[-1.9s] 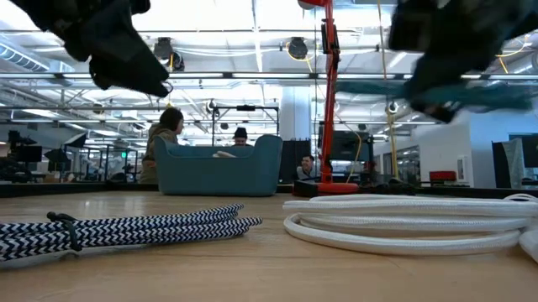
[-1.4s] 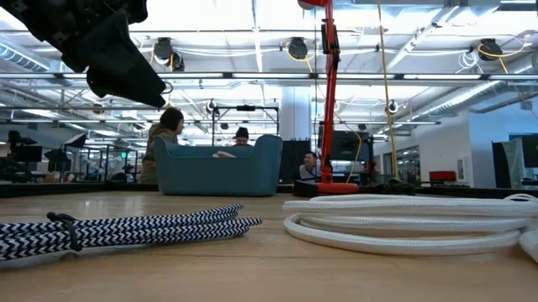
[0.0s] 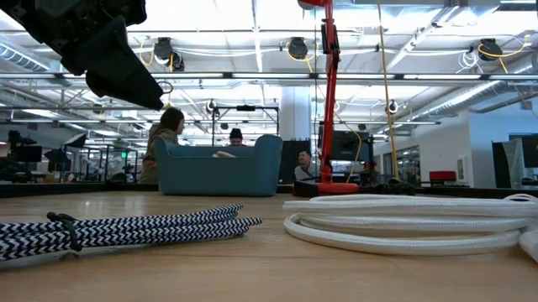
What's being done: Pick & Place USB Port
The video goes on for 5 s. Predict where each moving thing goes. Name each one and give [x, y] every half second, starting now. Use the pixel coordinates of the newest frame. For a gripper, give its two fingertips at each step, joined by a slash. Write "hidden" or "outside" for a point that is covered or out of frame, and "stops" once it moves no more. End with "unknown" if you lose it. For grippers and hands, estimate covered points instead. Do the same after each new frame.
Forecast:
robot's left gripper: [164, 106]/[164, 94] [164, 105]/[164, 94] [163, 106]/[163, 95] [163, 110]/[163, 99] [166, 132]/[168, 125] [169, 126]/[170, 119] stops
robot's right gripper: outside outside outside outside outside outside outside outside outside outside [465, 14]/[460, 36]

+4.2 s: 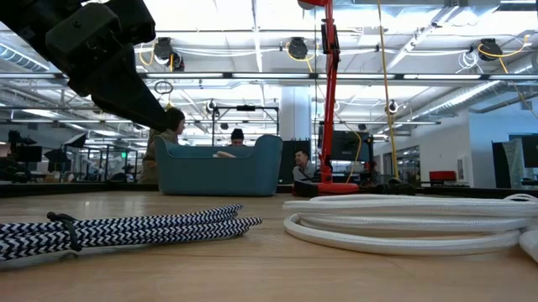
white coiled cable: [414, 224] [414, 224] [414, 224] [414, 224] [414, 221] [415, 219] [415, 220] [330, 167] [243, 86] [215, 90] [207, 111]
robot's left gripper: [169, 127]/[170, 120] [169, 127]/[170, 120] [170, 126]/[171, 119] [171, 127]/[173, 120] [171, 127]/[172, 120] [168, 125]/[169, 116] [167, 125]/[167, 115] [167, 125]/[167, 115] [160, 123]/[158, 112] [135, 116]/[124, 103] [118, 105]/[104, 88]
robot's right gripper: outside outside outside [329, 64]/[327, 78] [377, 161]/[369, 172] [387, 205]/[377, 209] [398, 254]/[390, 251] [329, 197]/[330, 196] [254, 76]/[256, 76] [246, 93]/[247, 94] [229, 122]/[230, 122]

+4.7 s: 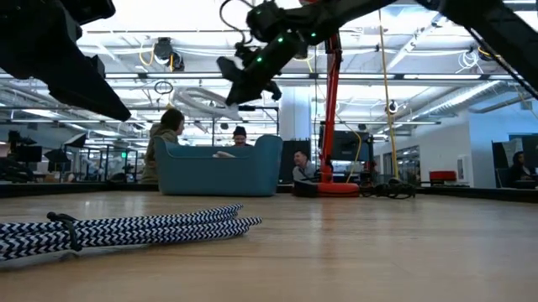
white coiled cable: [207, 104] [207, 116] [206, 128] [206, 139] [202, 143] [205, 156] stops
robot's left gripper: [131, 116]/[121, 102] [112, 100]/[98, 80] [113, 98]/[100, 78] [114, 98]/[102, 78] [114, 98]/[102, 78] [115, 98]/[103, 78] [106, 102]/[90, 80] [111, 108]/[71, 74] [62, 154]/[7, 121] [140, 150]/[140, 122] [148, 199]/[143, 172]
robot's right gripper: [232, 105]/[234, 105] [237, 128]/[239, 128] [236, 130]/[238, 129] [232, 132]/[234, 132] [225, 139]/[231, 139] [208, 105]/[223, 107] [173, 23]/[181, 42] [310, 115]/[302, 117] [362, 48]/[357, 68] [367, 50]/[360, 70] [361, 55]/[356, 72]

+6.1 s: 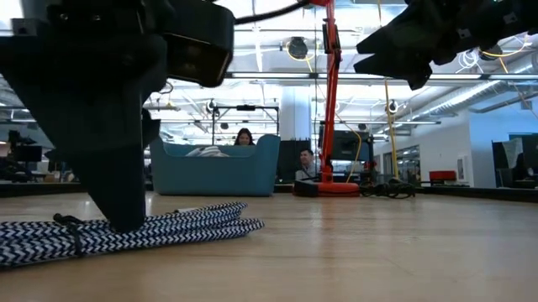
black-and-white braided cable: [125, 234] [137, 225] hidden hidden hidden hidden hidden hidden hidden hidden hidden
robot's left gripper: [113, 267]/[103, 274] [193, 166]/[194, 165] outside outside outside outside outside outside outside stops
robot's right gripper: [355, 63]/[353, 80] [358, 49]/[356, 71] outside outside outside outside outside outside outside outside outside

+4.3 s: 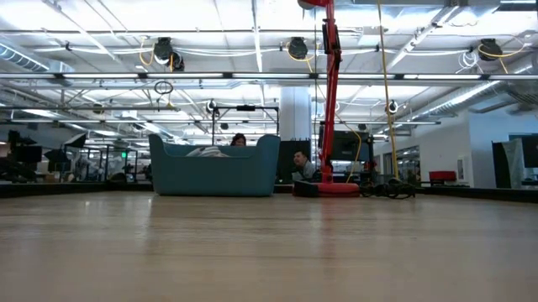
robot's left gripper: outside outside outside outside outside outside outside outside outside outside [118, 2]/[119, 0]
robot's right gripper: outside outside outside outside outside outside outside outside outside outside [253, 24]/[253, 29]

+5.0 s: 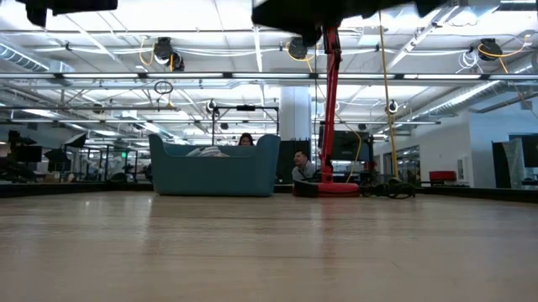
red desk lamp: [329, 101] [329, 101] [341, 101] stops
robot's left gripper: [118, 2]/[119, 0] [111, 36]/[112, 34] [107, 40]/[108, 38] [108, 39]/[109, 37] [109, 39]/[110, 37] [111, 35]/[113, 34] stops
robot's right gripper: [253, 24]/[253, 29] [269, 87]/[269, 87] [286, 103]/[286, 103] [294, 63]/[294, 63] [325, 52]/[325, 52] [369, 76]/[369, 76] [388, 94]/[388, 94] [402, 102]/[402, 102] [414, 106]/[414, 106] [415, 123]/[415, 123] [411, 129]/[411, 129]

